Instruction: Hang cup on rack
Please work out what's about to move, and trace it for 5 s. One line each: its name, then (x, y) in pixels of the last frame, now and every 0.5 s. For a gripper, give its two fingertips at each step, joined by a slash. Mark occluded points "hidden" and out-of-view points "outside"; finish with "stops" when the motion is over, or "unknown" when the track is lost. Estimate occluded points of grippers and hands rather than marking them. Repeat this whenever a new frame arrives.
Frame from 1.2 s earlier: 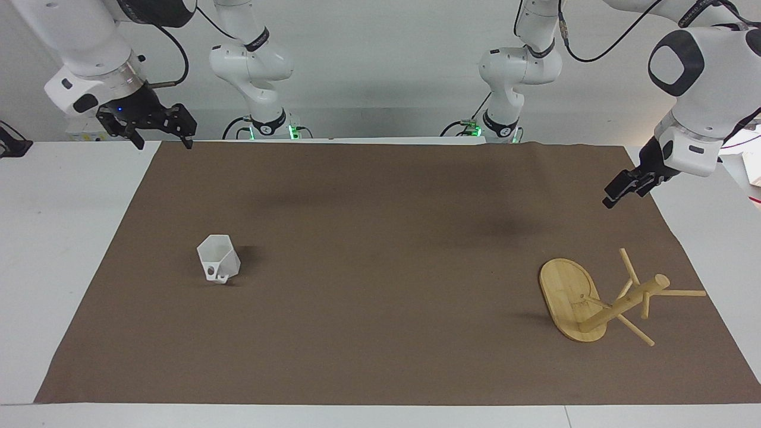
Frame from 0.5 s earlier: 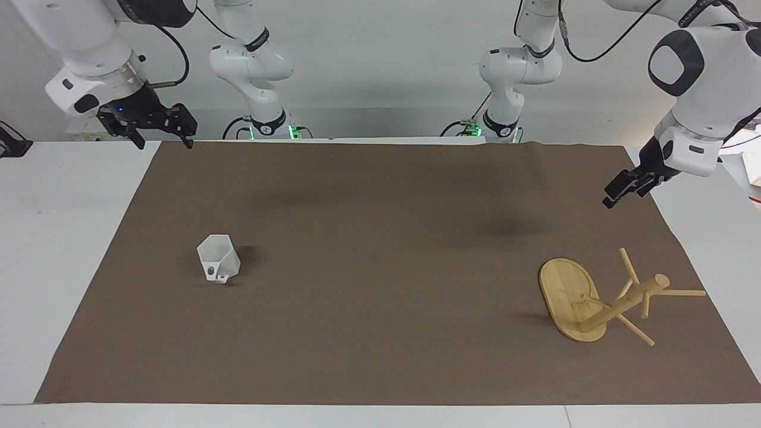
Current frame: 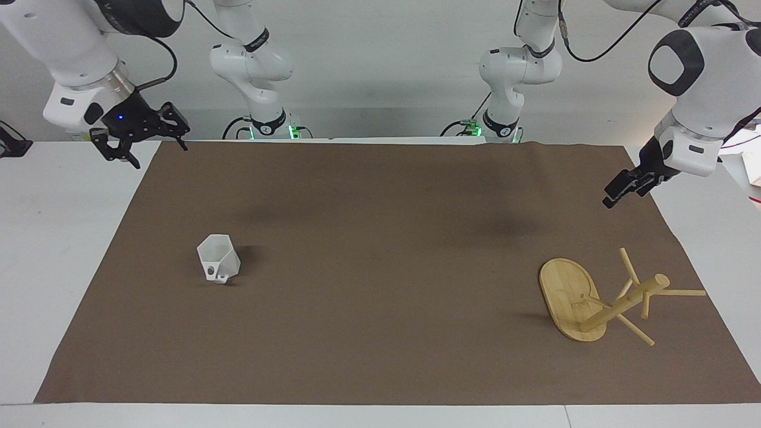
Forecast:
white faceted cup: (219, 258) (219, 258) (219, 258) (219, 258) (219, 258) (222, 256) (226, 255) (248, 253) (313, 250) (371, 250) (377, 250)
robot's left gripper: (609, 204)/(640, 193) (609, 204)/(640, 193) (611, 207)/(642, 196) (608, 208)/(639, 198) (612, 211)/(644, 201) (611, 211)/(643, 201) (607, 211)/(640, 202) (572, 211)/(608, 205) (466, 212)/(500, 203) (390, 231)/(423, 220) (383, 243)/(408, 234)
robot's right gripper: (139, 165)/(183, 148) (125, 229)/(151, 195) (162, 266)/(174, 234) (192, 274)/(202, 244) (213, 274)/(220, 244) (226, 272)/(231, 243) (235, 272)/(239, 243) (253, 267)/(255, 243) (336, 269)/(335, 243) (383, 267)/(382, 241) (384, 268)/(384, 241)

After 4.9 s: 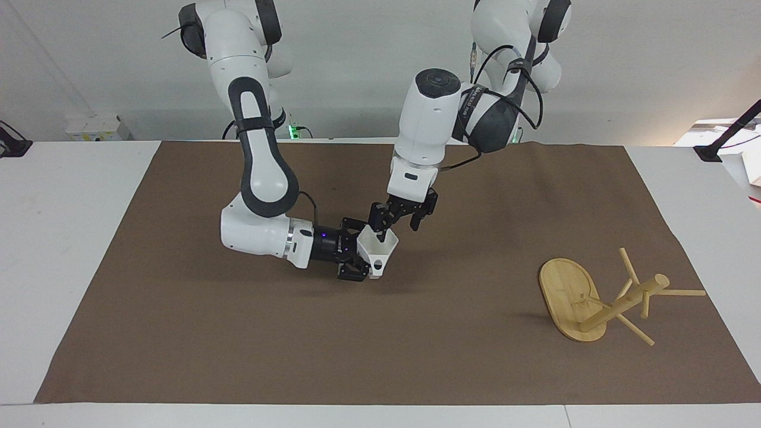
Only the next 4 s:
white faceted cup: (377, 250) (377, 250) (382, 256) (449, 275) (527, 278) (549, 275) (559, 281) (570, 289) (582, 305)
robot's left gripper: (381, 240)/(413, 229) (391, 246)/(395, 245) (393, 249)/(395, 249) (453, 264)/(454, 263) (543, 260)/(543, 259) (562, 264)/(562, 263) (567, 273)/(567, 272) (579, 279)/(580, 278) (592, 278)/(597, 270)
robot's right gripper: (384, 268)/(384, 241) (385, 268)/(384, 241) (383, 271)/(384, 242) (358, 274)/(358, 240) (251, 266)/(264, 230) (177, 216)/(211, 187) (147, 152)/(193, 144) stops

